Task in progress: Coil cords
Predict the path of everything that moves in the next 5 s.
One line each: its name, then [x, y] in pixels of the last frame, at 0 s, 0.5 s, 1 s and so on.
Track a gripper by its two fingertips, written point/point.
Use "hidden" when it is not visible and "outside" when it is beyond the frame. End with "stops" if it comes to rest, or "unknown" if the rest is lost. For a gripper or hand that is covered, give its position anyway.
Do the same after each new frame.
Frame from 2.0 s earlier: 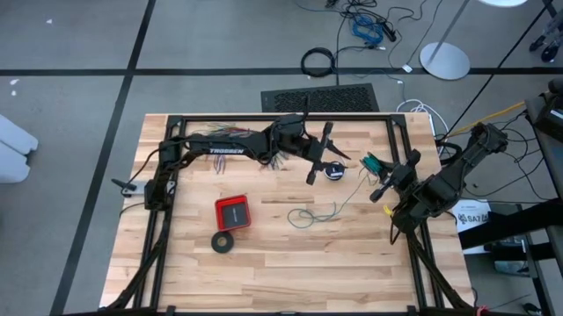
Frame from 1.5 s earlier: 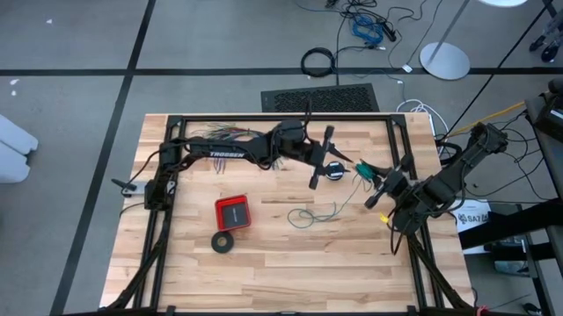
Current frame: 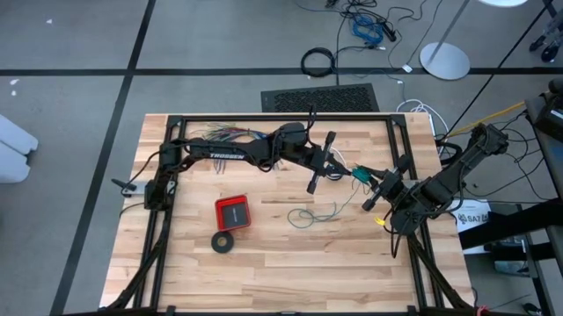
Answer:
spool of green wire: [362, 175] [358, 171] [353, 169] [353, 168] [353, 167] [351, 167] [350, 167] [349, 167] [347, 168] [345, 168] [342, 168]
robot's left gripper: [350, 174]/[350, 174] [348, 168]/[348, 168] [346, 162]/[346, 162] [339, 147]/[338, 151] [342, 161]/[339, 168] [345, 162]/[343, 167] [341, 163]/[341, 163] [340, 162]/[340, 162] [341, 168]/[341, 168] [341, 172]/[341, 172] [340, 174]/[340, 174]
robot's right gripper: [361, 166]/[361, 166] [361, 166]/[361, 166] [362, 167]/[362, 167] [362, 167]/[362, 167] [361, 166]/[361, 166] [359, 167]/[359, 167] [360, 166]/[360, 166] [359, 166]/[359, 166] [358, 166]/[358, 166] [350, 166]/[350, 166] [348, 165]/[350, 163]

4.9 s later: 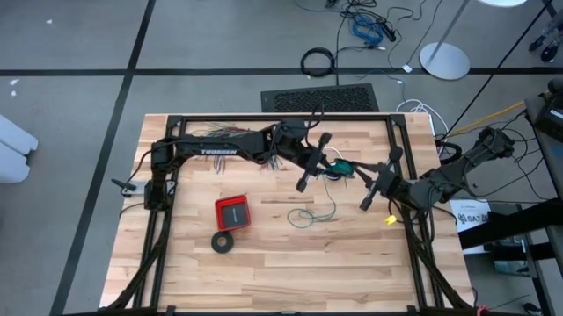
robot's left gripper: [340, 174]/[340, 174] [341, 174]/[341, 174] [342, 167]/[342, 167] [340, 164]/[340, 164] [330, 153]/[329, 157] [324, 156]/[320, 161] [335, 160]/[334, 166] [335, 158]/[335, 164] [338, 157]/[338, 163] [339, 159]/[340, 165] [338, 156]/[339, 160]

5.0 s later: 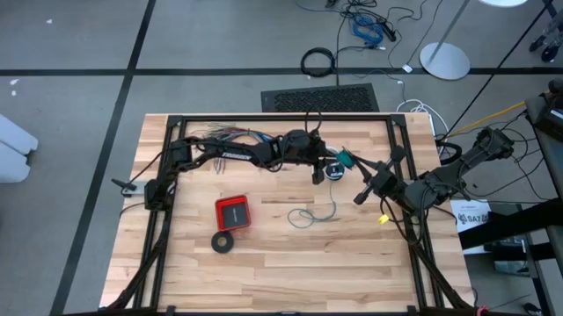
robot's left gripper: [338, 156]/[339, 160] [339, 159]/[339, 159] [335, 159]/[335, 159] [325, 164]/[325, 165] [327, 158]/[327, 164] [333, 154]/[333, 162] [332, 154]/[332, 161] [333, 160]/[333, 160] [329, 158]/[329, 158] [329, 162]/[329, 162] [331, 168]/[331, 168]

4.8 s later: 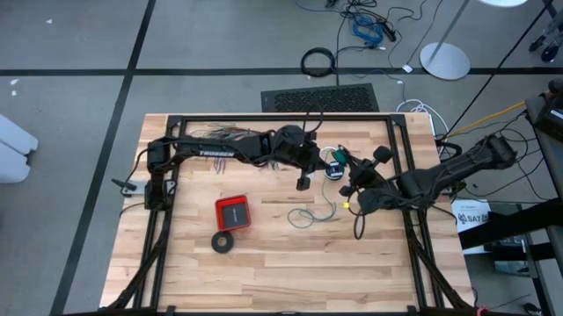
spool of green wire: [339, 156] [330, 156] [326, 154] [327, 151] [331, 147] [330, 142] [336, 147] [341, 152] [342, 153] [344, 154] [342, 161]
robot's left gripper: [330, 166]/[330, 166] [331, 168]/[331, 168] [330, 168]/[330, 168] [336, 163]/[336, 165] [341, 166]/[341, 168] [343, 165]/[343, 167] [341, 166]/[341, 168] [338, 168]/[338, 170] [338, 170]/[337, 170] [333, 164]/[333, 165] [329, 156]/[329, 157]
robot's right gripper: [347, 154]/[347, 154] [339, 153]/[339, 153] [333, 152]/[333, 152] [334, 149]/[334, 149] [337, 147]/[337, 147] [337, 142]/[337, 142] [341, 149]/[341, 149] [354, 151]/[354, 150] [354, 151]/[354, 151] [356, 153]/[356, 153] [351, 160]/[351, 160]

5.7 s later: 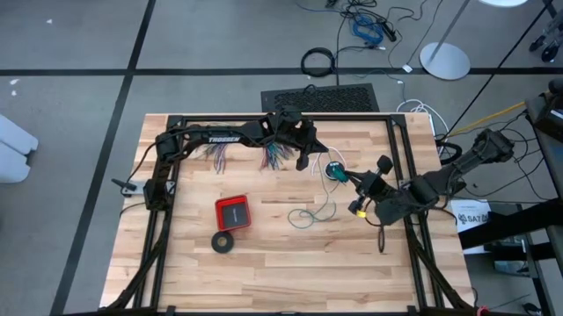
spool of green wire: [339, 173] [338, 166] [337, 159] [333, 150] [332, 148] [333, 144] [339, 140] [338, 133] [340, 139] [341, 144] [341, 148]
loose green wire: [314, 205] [314, 205] [313, 205] [313, 205] [314, 205] [315, 205] [316, 204] [326, 199] [345, 198] stops
robot's left gripper: [326, 150]/[326, 150] [325, 152]/[325, 152] [324, 152]/[324, 152] [327, 158]/[327, 158] [329, 160]/[329, 162] [333, 171]/[332, 174] [341, 169]/[341, 172] [353, 167]/[352, 170] [351, 168]/[350, 172] [345, 164]/[343, 167] [344, 178]/[341, 184]
robot's right gripper: [345, 172]/[346, 172] [342, 167]/[342, 167] [340, 159]/[340, 159] [338, 149]/[338, 149] [337, 147]/[337, 147] [338, 143]/[338, 143] [345, 139]/[345, 139] [346, 133]/[346, 133] [349, 135]/[349, 135] [354, 141]/[354, 141] [354, 142]/[354, 142]

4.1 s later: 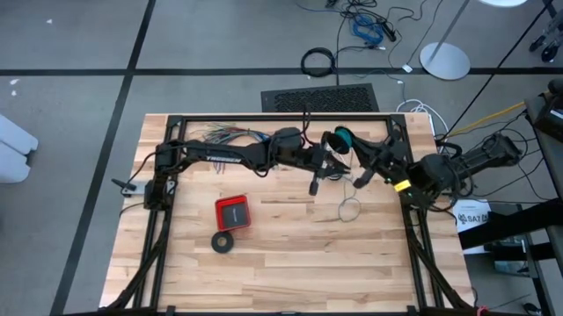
spool of green wire: [340, 140] [341, 144] [341, 148] [333, 155] [330, 156] [328, 158] [325, 162] [325, 167] [333, 170] [340, 167] [341, 162]
loose green wire: [348, 198] [348, 198] [347, 198] [343, 200] [334, 203] [328, 204] [326, 200] [327, 195] stops
robot's left gripper: [350, 167]/[350, 171] [341, 169]/[340, 172] [345, 177]/[341, 185] [345, 179]/[340, 188] [347, 183]/[342, 192] [343, 186]/[340, 189] [337, 164]/[337, 164] [332, 153]/[332, 153] [327, 152]/[327, 152] [325, 152]/[325, 153] [329, 154]/[329, 154]
robot's right gripper: [350, 137]/[350, 137] [356, 140]/[356, 140] [352, 144]/[352, 144] [340, 151]/[340, 151] [339, 151]/[339, 151] [339, 151]/[339, 151] [334, 157]/[334, 157] [332, 163]/[332, 163] [339, 167]/[339, 167] [346, 166]/[346, 166] [347, 158]/[347, 158]

